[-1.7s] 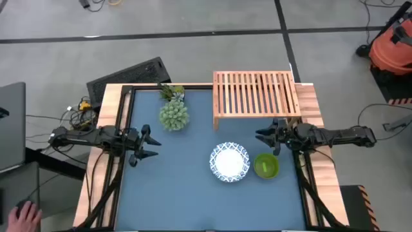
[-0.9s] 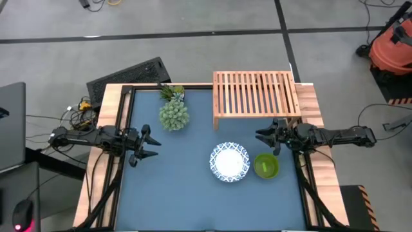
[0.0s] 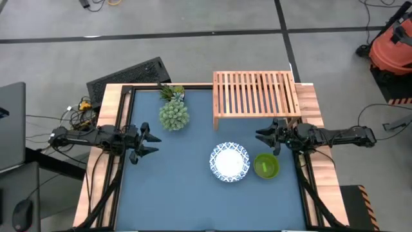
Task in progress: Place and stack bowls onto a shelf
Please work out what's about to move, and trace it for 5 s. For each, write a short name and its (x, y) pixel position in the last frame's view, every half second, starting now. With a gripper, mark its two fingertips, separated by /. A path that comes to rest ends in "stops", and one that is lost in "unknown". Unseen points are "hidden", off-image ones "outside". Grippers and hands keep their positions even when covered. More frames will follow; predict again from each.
robot's left gripper: (161, 142)/(158, 149) (159, 125)/(159, 129) (159, 124)/(159, 127) (147, 116)/(142, 118) (156, 112)/(152, 115) (157, 105)/(156, 109) (156, 102)/(157, 107) (157, 105)/(157, 109) (158, 108)/(158, 112) stops
robot's right gripper: (255, 136)/(256, 131) (256, 134)/(256, 132) (258, 133)/(256, 132) (287, 116)/(281, 113) (274, 131)/(275, 128) (276, 157)/(279, 153) (275, 159)/(278, 154) (270, 155)/(274, 149) stops

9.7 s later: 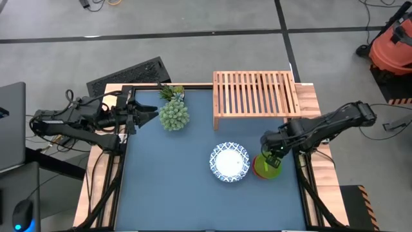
green bowl: (268, 166) (270, 136) (272, 107) (275, 83) (275, 81) (275, 86) stops
robot's right gripper: (275, 155)/(275, 155) (278, 127)/(278, 127) (284, 94)/(284, 94) (287, 85)/(287, 85) (288, 84)/(288, 84) (288, 93)/(289, 93) (290, 91)/(294, 92) (278, 102)/(284, 101) (274, 140)/(279, 137) (270, 158)/(275, 153) (271, 160)/(275, 156)

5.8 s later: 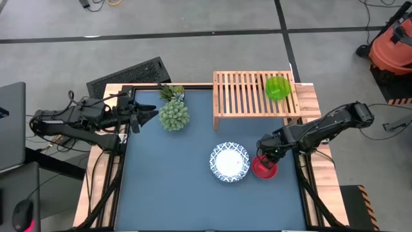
red bowl: (264, 166) (264, 166) (264, 166) (264, 166) (263, 166) (262, 167) (263, 163) (274, 151) stops
robot's right gripper: (272, 160)/(275, 157) (271, 159)/(273, 156) (272, 159)/(274, 156) (273, 157)/(273, 157) (272, 157)/(272, 157) (273, 159)/(273, 159) (271, 158)/(271, 158) (275, 156)/(275, 156) (274, 155)/(282, 152) (271, 164)/(275, 158) (271, 164)/(274, 158)

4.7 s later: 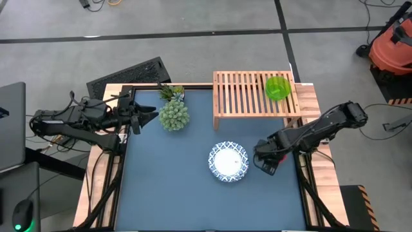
red bowl: (274, 152) (273, 153) (272, 154) (271, 155) (272, 155) (260, 148) (272, 92) (273, 76) (277, 73) (288, 76) (284, 80)
robot's right gripper: (271, 164)/(274, 158) (272, 163)/(274, 159) (272, 163)/(272, 163) (269, 164)/(269, 164) (269, 163)/(269, 163) (261, 162)/(261, 162) (268, 97)/(268, 97) (267, 83)/(267, 83) (270, 80)/(270, 80) (287, 85)/(287, 85) (282, 90)/(282, 90)

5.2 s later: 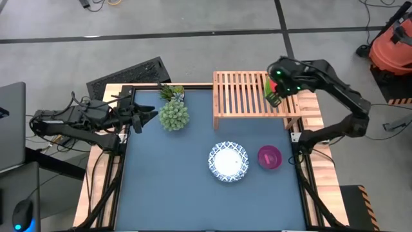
robot's right gripper: (277, 91)/(277, 91) (274, 91)/(274, 91) (274, 91)/(274, 91) (272, 92)/(275, 90) (280, 82)/(283, 81) (268, 87)/(268, 87) (265, 99)/(266, 99) (267, 149)/(271, 144) (266, 166)/(270, 160) (267, 170)/(270, 164) (266, 169)/(269, 164)

